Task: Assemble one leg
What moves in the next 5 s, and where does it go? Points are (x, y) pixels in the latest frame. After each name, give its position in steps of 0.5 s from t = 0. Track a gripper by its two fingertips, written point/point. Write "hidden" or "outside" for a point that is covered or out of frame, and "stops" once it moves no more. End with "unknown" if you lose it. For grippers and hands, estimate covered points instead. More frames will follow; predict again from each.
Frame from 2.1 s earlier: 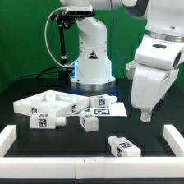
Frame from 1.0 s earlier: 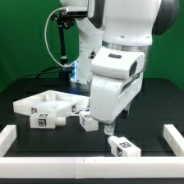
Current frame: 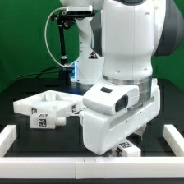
white table leg: (125, 148) (128, 146) (135, 125) (144, 109) (149, 105) (146, 108) (142, 112) stops
gripper: (115, 159)/(134, 144) (119, 156)/(131, 146) (126, 125)/(135, 122) (134, 117)/(144, 114) (145, 107)/(155, 107) (145, 109)/(154, 108) (138, 113)/(148, 113) (129, 110)/(148, 109) (110, 92)/(134, 91) (92, 91)/(114, 86) (69, 92)/(90, 85)

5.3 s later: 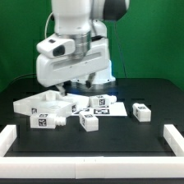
white square tabletop: (51, 104) (51, 104) (51, 104) (51, 104) (51, 105) (57, 92) (75, 105) (84, 114) (99, 124) (123, 140) (137, 144)
white table leg: (47, 121) (47, 121) (47, 121) (47, 121) (45, 123) stops
gripper: (68, 93)/(88, 87) (29, 99)/(47, 93) (24, 104)/(42, 97) (20, 114)/(34, 108) (26, 111)/(28, 110) (24, 95)/(26, 95) (42, 101)/(44, 100) (42, 107)/(45, 107) (57, 114)/(60, 114) (83, 131)/(85, 131) (95, 138)/(97, 138)

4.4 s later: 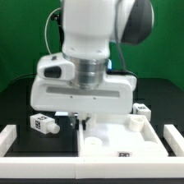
white square tabletop: (121, 139) (135, 143) (140, 145) stops
gripper: (80, 130)/(83, 130) (95, 137)/(97, 137) (95, 140)/(97, 140) (86, 132)/(111, 135) (106, 100)/(135, 102) (129, 102)/(157, 103) (138, 105)/(165, 105) (129, 102)/(155, 103) (132, 102)/(157, 105) (134, 105)/(160, 108) (135, 111)/(160, 111)

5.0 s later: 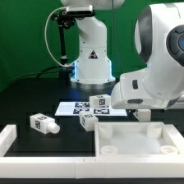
white table leg: (142, 112) (142, 112) (144, 104) (146, 96) (149, 101) (152, 104) (156, 104) (167, 103) (167, 113) (170, 122) (171, 129)
gripper: (135, 111)/(160, 111) (133, 112)/(156, 113) (136, 113)/(151, 114) (136, 101)/(147, 101) (143, 97)/(155, 97) (145, 99)/(159, 98) (149, 105)/(163, 104) (157, 97)/(173, 96) (159, 108)/(175, 107) (162, 115)/(178, 114) (166, 119)/(181, 119)

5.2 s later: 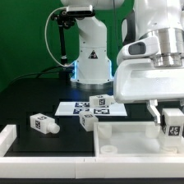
white table leg: (171, 132) (172, 136) (171, 135) (171, 135) (169, 135) (168, 135) (170, 136) stops
gripper: (165, 125)/(180, 124) (165, 129)/(180, 129) (155, 129)/(182, 128) (149, 127)/outside (158, 127)/(178, 127) (161, 127)/(177, 129) (165, 125)/(174, 130) (157, 125)/outside (157, 131)/outside (166, 130)/(182, 130) (166, 129)/(178, 132)

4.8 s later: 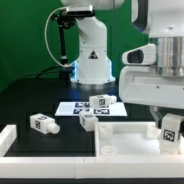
gripper: (165, 129)/(181, 131) (167, 128)/(177, 133) (155, 128)/outside (151, 131)/outside (161, 130)/(177, 130) (163, 129)/(178, 132) (168, 128)/(173, 134) (159, 128)/(181, 135) (155, 128)/outside (164, 129)/(182, 130) (167, 128)/(180, 132)

